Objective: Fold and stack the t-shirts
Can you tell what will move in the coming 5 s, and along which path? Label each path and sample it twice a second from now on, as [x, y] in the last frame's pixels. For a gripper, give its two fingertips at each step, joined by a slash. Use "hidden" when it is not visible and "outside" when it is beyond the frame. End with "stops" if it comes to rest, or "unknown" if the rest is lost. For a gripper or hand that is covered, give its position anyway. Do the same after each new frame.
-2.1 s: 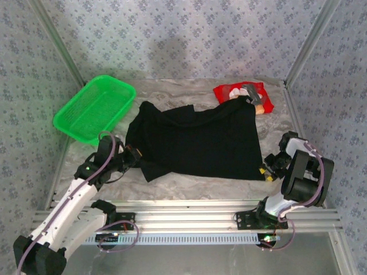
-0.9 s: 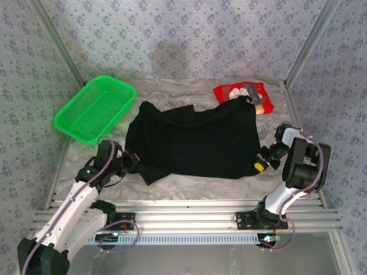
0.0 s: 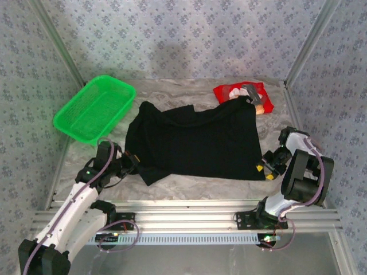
black t-shirt: [196, 143] [196, 143] [194, 137] [189, 111] [188, 99] [189, 83] [187, 58] [185, 70] [187, 104] [198, 132] [196, 143]
robot's left gripper: [137, 161]/[137, 161] [138, 162]/[138, 162] [131, 151]/[131, 151] [110, 83]/[110, 83] [83, 35]/[83, 35] [99, 13]/[99, 13] outside [89, 10]/[89, 10] [116, 115]/[116, 115] [107, 164]/[107, 164] [106, 181]/[106, 181]
robot's right gripper: [260, 170]/[267, 177] [257, 172]/[263, 177] [262, 158]/[262, 158] [275, 83]/[275, 83] [297, 43]/[297, 43] [291, 28]/[291, 28] [289, 15]/[289, 16] [295, 30]/[295, 30] [276, 118]/[276, 119] [271, 155]/[271, 155] [268, 166]/[268, 166]

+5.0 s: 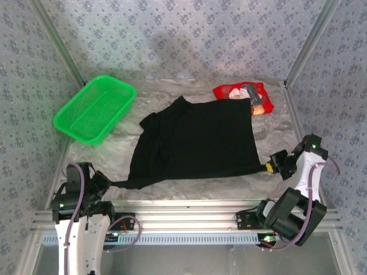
robot's left gripper: [106, 182]/[106, 182] [123, 169]/[123, 169] [150, 141]/[150, 141] [151, 147]/[151, 147] [129, 149]/[129, 149] [121, 153]/[121, 153] [108, 170]/[108, 170] [120, 147]/[120, 147] [131, 138]/[131, 138] [134, 136]/[134, 136] [135, 134]/[146, 130]
robot's right gripper: [268, 166]/[268, 167] [272, 171]/[272, 172] [274, 171]/[274, 171] [272, 169]/[272, 170] [271, 167]/[271, 168] [269, 159]/[270, 160] [272, 157]/[272, 157] [265, 152]/[266, 152] [263, 150]/[263, 150] [262, 148]/[262, 148] [255, 137]/[261, 142]

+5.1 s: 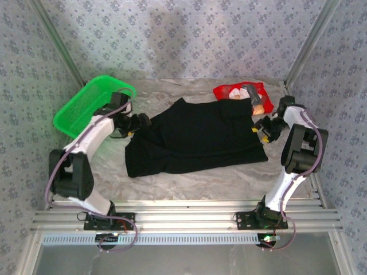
black t-shirt: [195, 139] [195, 139] [195, 139] [191, 141] [189, 143] stops
robot's left gripper: [133, 132]/[147, 124] [124, 174]/[136, 161] [131, 177]/[138, 168] [127, 173]/[128, 172] [120, 175]/[121, 174] [115, 174]/[116, 174] [111, 179]/[115, 175] [125, 157]/[134, 149] [140, 165]/[148, 157] [146, 160]/[150, 156] [152, 147]/[152, 147]
robot's right gripper: [254, 131]/[262, 139] [246, 140]/[257, 151] [243, 151]/[252, 161] [242, 150]/[251, 160] [245, 149]/[251, 155] [247, 154]/[248, 155] [248, 153]/[251, 155] [241, 143]/[252, 150] [224, 131]/[240, 136] [224, 136]/[241, 140] [225, 138]/[243, 142]

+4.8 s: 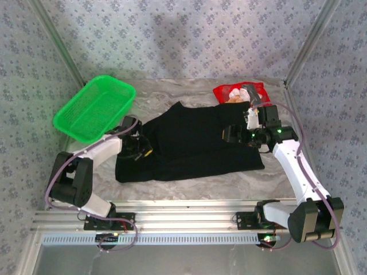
black t-shirt: [190, 144] [190, 144] [189, 143] [190, 143] [190, 147] [190, 152] stops
robot's left gripper: [150, 152]/[150, 152] [153, 140]/[153, 140] [151, 133]/[159, 124] [144, 153]/[145, 152] [138, 168]/[138, 168] [131, 167]/[138, 158] [137, 117]/[147, 109] [143, 116]/[152, 109] [145, 118]/[153, 111] [145, 124]/[155, 119] [148, 125]/[157, 123]
robot's right gripper: [225, 136]/[242, 140] [226, 143]/[243, 147] [225, 145]/[243, 151] [224, 141]/[237, 149] [228, 154]/[241, 161] [229, 151]/[244, 159] [243, 111]/[257, 116] [243, 114]/[255, 117] [245, 115]/[252, 117] [245, 116]/[247, 116] [244, 116]/[245, 117]

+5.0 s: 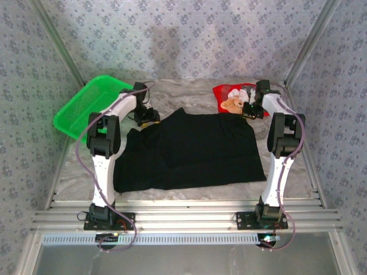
black t-shirt: [190, 152] [190, 152] [190, 152] [190, 152] [190, 151] [189, 150] [188, 149] [187, 148] [187, 141] [189, 130] [189, 131]
robot's left gripper: [148, 125]/[157, 123] [160, 113]/[170, 110] [171, 110]/[181, 107] [174, 110]/[182, 108] [181, 110]/[182, 110] [171, 103]/[171, 103] [158, 90]/[158, 90] [139, 88]/[139, 88] [133, 77]/[133, 77] [134, 73]/[134, 73] [136, 72]/[136, 72]
robot's right gripper: [244, 116]/[245, 117] [244, 117]/[244, 117] [242, 117]/[243, 117] [241, 117]/[242, 118] [241, 119]/[241, 119] [242, 120]/[242, 120] [245, 121]/[245, 121] [246, 119]/[247, 119] [252, 110]/[252, 110] [256, 101]/[256, 101] [256, 101]/[256, 101]

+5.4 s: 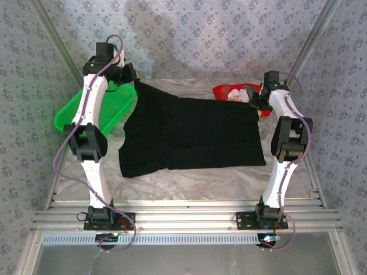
black t-shirt: [189, 132] [191, 139] [191, 144] [191, 145] stops
robot's left gripper: [135, 77]/[135, 77] [132, 103]/[132, 103] [129, 119]/[129, 119] [125, 130]/[125, 130] [126, 138]/[126, 138] [129, 148]/[129, 148] [130, 161]/[130, 161] [123, 167]/[131, 161] [141, 136]/[152, 131] [161, 141]/[170, 140] [160, 144]/[168, 144]
robot's right gripper: [256, 106]/[256, 106] [257, 113]/[257, 113] [258, 122]/[258, 122] [259, 128]/[259, 128] [260, 132]/[260, 132] [261, 132]/[261, 132] [260, 132]/[261, 132] [256, 133]/[264, 136] [236, 121]/[252, 128] [218, 122]/[234, 125] [218, 123]/[233, 126]

